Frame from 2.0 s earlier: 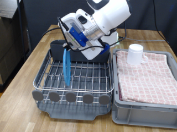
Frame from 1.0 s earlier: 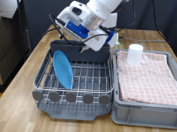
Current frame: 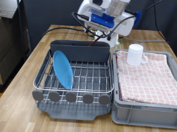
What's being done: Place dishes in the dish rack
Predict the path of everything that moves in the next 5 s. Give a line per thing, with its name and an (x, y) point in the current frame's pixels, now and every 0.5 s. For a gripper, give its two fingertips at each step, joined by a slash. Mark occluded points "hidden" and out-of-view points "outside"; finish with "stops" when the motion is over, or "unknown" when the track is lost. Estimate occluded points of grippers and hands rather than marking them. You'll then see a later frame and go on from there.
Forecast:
gripper: (86, 33)/(105, 40) (103, 30)/(121, 39) (110, 28)/(130, 34) (133, 24)/(153, 28) (145, 21)/(165, 26) (147, 24)/(164, 27) (150, 37)/(163, 36) (151, 36)/(163, 35) (155, 43)/(166, 40) (155, 50)/(165, 46) (154, 51)/(163, 47)

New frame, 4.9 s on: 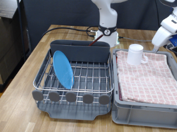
white mug: (136, 55) (136, 55) (136, 55) (136, 55) (136, 55) (136, 55) (136, 55) (136, 55) (136, 55) (137, 49) (136, 45)
gripper: (155, 51)/(163, 47) (153, 52)/(160, 47) (152, 56)/(157, 50) (148, 57)/(153, 51) (144, 59)/(149, 53) (142, 60)/(147, 54) (141, 62)/(146, 55) (141, 60)/(144, 57) (143, 59)/(144, 58) (144, 54)/(144, 53) (144, 48)/(145, 48)

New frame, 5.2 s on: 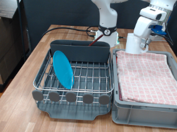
white mug: (135, 44) (131, 43) (125, 48) (122, 51) (119, 54) (116, 60) (114, 67) (112, 71) (109, 77) (106, 84) (105, 91)
gripper: (143, 47)/(144, 47) (139, 46)/(140, 46) (129, 52)/(131, 52) (126, 52)/(127, 53) (124, 57)/(126, 57) (119, 65)/(121, 65) (118, 71)/(120, 72) (116, 76)/(118, 76) (113, 82)/(115, 82) (110, 90)/(112, 90) (108, 97)/(110, 97)

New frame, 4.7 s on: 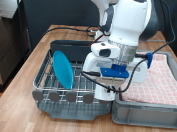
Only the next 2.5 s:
white mug: (105, 87) (104, 94) (104, 99) (104, 103) (105, 107) (105, 107)
gripper: (109, 93)/(111, 93) (107, 100)/(109, 100) (106, 102)/(108, 102) (105, 102)/(107, 102) (102, 104)/(111, 104) (101, 103)/(120, 104)

